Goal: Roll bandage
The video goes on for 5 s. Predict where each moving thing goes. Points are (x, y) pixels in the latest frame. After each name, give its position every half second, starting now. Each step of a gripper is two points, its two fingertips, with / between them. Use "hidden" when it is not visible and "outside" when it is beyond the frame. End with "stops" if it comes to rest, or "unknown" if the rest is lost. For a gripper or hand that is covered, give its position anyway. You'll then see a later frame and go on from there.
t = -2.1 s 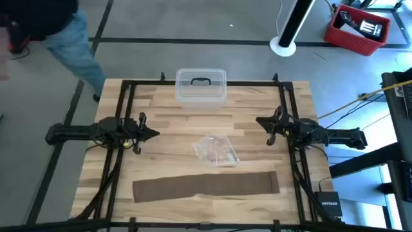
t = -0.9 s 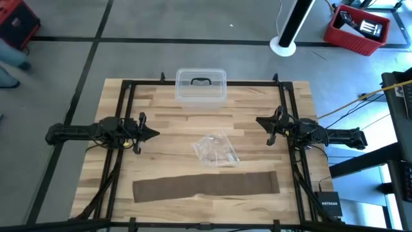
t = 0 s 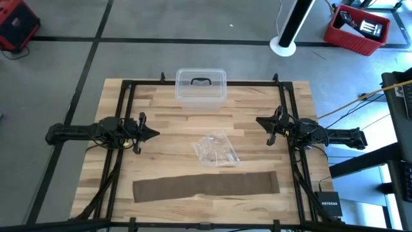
brown bandage: (206, 185) (206, 185) (206, 185) (206, 185) (206, 185) (206, 185) (206, 185) (206, 185) (206, 184) (201, 181) (197, 177)
robot's left gripper: (160, 134)/(160, 134) (160, 134)/(160, 134) (155, 127)/(155, 127) (164, 129)/(164, 129) (166, 132)/(166, 132) (167, 133)/(167, 133) (167, 134)/(167, 134) (167, 133)/(167, 133) (167, 125)/(167, 125) (174, 120)/(174, 120) (196, 121)/(196, 121)
robot's right gripper: (256, 120)/(256, 119) (258, 118)/(258, 117) (265, 116)/(265, 114) (249, 132)/(249, 129) (271, 170)/(273, 164) (275, 180)/(278, 174) (274, 191)/(280, 183) (271, 188)/(277, 180) (270, 176)/(271, 173) (247, 145)/(247, 142) (223, 138)/(223, 135)

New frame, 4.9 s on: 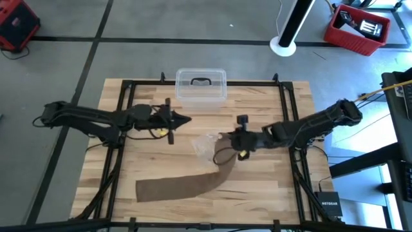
brown bandage: (197, 177) (195, 177) (194, 178) (192, 178) (192, 178) (191, 178) (194, 167) (193, 147) (195, 135) (199, 132) (201, 136)
robot's left gripper: (192, 120)/(192, 120) (210, 127)/(210, 132) (210, 131)/(210, 136) (209, 130)/(209, 136) (209, 132)/(209, 137) (210, 137)/(210, 137) (208, 126)/(208, 126) (202, 100)/(202, 100) (197, 93)/(197, 93) (194, 88)/(194, 88) (199, 106)/(199, 106)
robot's right gripper: (227, 137)/(227, 134) (218, 139)/(218, 137) (217, 139)/(217, 136) (216, 139)/(216, 136) (214, 140)/(214, 137) (215, 142)/(214, 138) (235, 136)/(236, 125) (240, 137)/(240, 126) (237, 138)/(237, 126) (226, 141)/(226, 131) (220, 134)/(222, 124)

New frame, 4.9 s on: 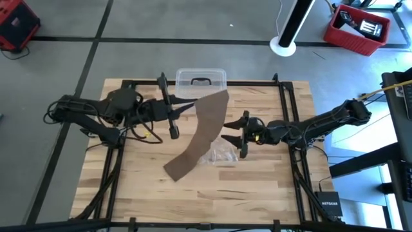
brown bandage: (202, 135) (200, 142) (199, 146) (201, 141) (201, 141) (200, 143) (201, 141) (196, 146) (208, 132) (213, 126) (218, 120)
robot's left gripper: (198, 101)/(198, 101) (201, 112)/(201, 112) (207, 121)/(207, 121) (204, 111)/(204, 111) (203, 110)/(203, 110) (202, 114)/(202, 115) (202, 113)/(202, 114) (201, 134)/(201, 135) (198, 159)/(198, 159) (200, 147)/(200, 147) (192, 118)/(193, 118)
robot's right gripper: (220, 135)/(222, 124) (234, 128)/(235, 116) (231, 135)/(231, 122) (227, 137)/(228, 125) (214, 140)/(217, 130) (217, 143)/(218, 134) (214, 138)/(216, 129) (213, 121)/(213, 120) (217, 93)/(217, 93) (225, 81)/(225, 80) (231, 112)/(231, 112)

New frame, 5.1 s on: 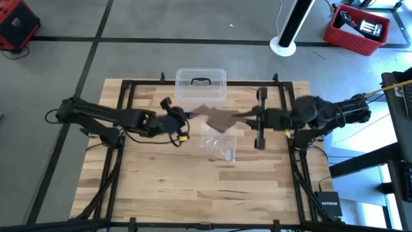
brown bandage: (219, 119) (202, 111) (197, 111) (198, 113) (197, 112) (195, 107) (187, 105) (174, 110) (188, 117) (194, 128) (199, 130)
robot's left gripper: (189, 112)/(190, 113) (175, 91)/(175, 91) (175, 89)/(175, 90) (179, 90)/(179, 90) (182, 92)/(182, 92) (176, 89)/(176, 89) (167, 90)/(167, 91) (158, 92)/(159, 93) (171, 96)/(171, 97) (181, 106)/(181, 107) (189, 113)/(190, 114)
robot's right gripper: (232, 119)/(232, 119) (222, 143)/(222, 141) (215, 142)/(219, 127) (211, 140)/(215, 124) (218, 133)/(220, 117) (208, 120)/(206, 105) (210, 125)/(209, 111) (215, 122)/(211, 108) (205, 136)/(202, 121) (210, 141)/(208, 128) (204, 143)/(202, 130)

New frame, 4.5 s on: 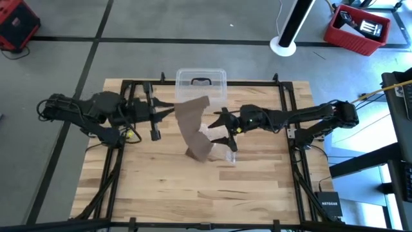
brown bandage: (194, 128) (199, 130) (203, 133) (203, 131) (202, 130) (203, 131) stops
robot's left gripper: (181, 106)/(181, 107) (189, 113)/(190, 114) (193, 117)/(193, 118) (188, 111)/(188, 112) (190, 112)/(190, 113) (192, 115)/(193, 116) (196, 118)/(196, 119) (187, 115)/(187, 116) (186, 109)/(186, 109) (188, 109)/(188, 110) (190, 117)/(190, 118)
robot's right gripper: (210, 141)/(208, 128) (204, 143)/(202, 130) (199, 144)/(198, 140) (206, 137)/(206, 137) (217, 141)/(216, 132) (214, 134)/(213, 123) (206, 141)/(204, 132) (216, 139)/(216, 139) (210, 147)/(210, 147) (206, 145)/(204, 137) (207, 148)/(204, 134)

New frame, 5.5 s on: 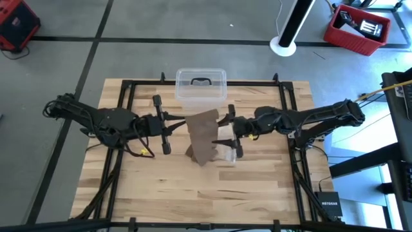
robot's right gripper: (212, 141)/(210, 127) (211, 132)/(210, 123) (220, 130)/(220, 130) (209, 136)/(209, 134) (221, 130)/(222, 116) (217, 136)/(217, 121) (211, 138)/(209, 124) (200, 140)/(197, 130) (193, 141)/(193, 141) (198, 139)/(197, 138) (205, 146)/(202, 132)

